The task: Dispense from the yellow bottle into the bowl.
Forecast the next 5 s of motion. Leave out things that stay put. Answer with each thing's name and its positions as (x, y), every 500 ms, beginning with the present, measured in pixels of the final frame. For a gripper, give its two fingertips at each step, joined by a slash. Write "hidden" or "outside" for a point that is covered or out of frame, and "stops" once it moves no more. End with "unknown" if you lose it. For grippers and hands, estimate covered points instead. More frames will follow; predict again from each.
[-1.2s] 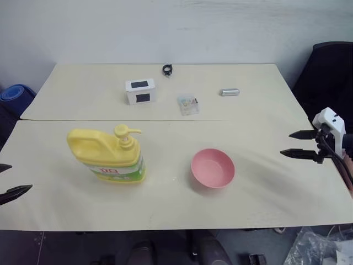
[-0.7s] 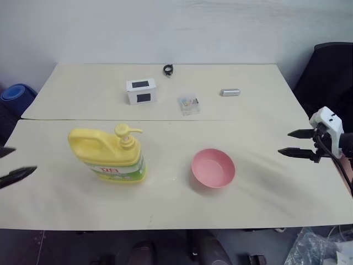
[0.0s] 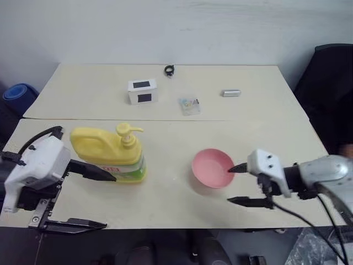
pink bowl: (213, 168) (213, 168) (217, 165) (194, 146) (172, 131) (159, 126) (147, 121) (146, 123) stops
yellow bottle pump head: (126, 130) (125, 131) (125, 131) (122, 131) (121, 130) (120, 130) (120, 130) (120, 130) (120, 130) (120, 131) (120, 134)
left gripper: (116, 179)/(107, 225) (123, 179)/(113, 224) (123, 166)/(117, 209) (119, 130)/(118, 154) (119, 111)/(120, 118) (121, 115)/(122, 120) (124, 119)/(124, 121) (123, 119)/(124, 122) (121, 122)/(121, 124) (121, 126)/(121, 128) (122, 130)/(123, 132)
right gripper: (227, 171)/(227, 199) (212, 180)/(209, 196) (213, 179)/(210, 185) (197, 159)/(195, 166) (181, 145)/(181, 153) (171, 141)/(171, 149) (161, 137)/(162, 145) (161, 138)/(162, 147) stops

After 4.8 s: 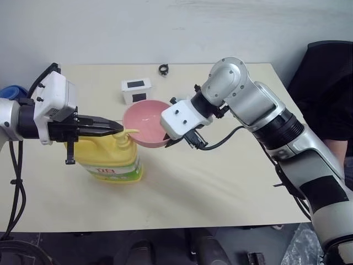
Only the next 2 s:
pink bowl: (148, 124) (146, 125) (151, 129) (186, 143) (199, 146)
yellow bottle pump head: (121, 132) (119, 137) (112, 133) (111, 132) (109, 132)
left gripper: (123, 128)/(124, 130) (121, 132)/(121, 134) (115, 110)/(118, 126) (64, 129)/(70, 172) (46, 153)/(56, 200)
right gripper: (163, 140)/(165, 147) (161, 141)/(163, 149) (165, 146)/(167, 152) (192, 157)/(192, 163) (200, 160)/(204, 168)

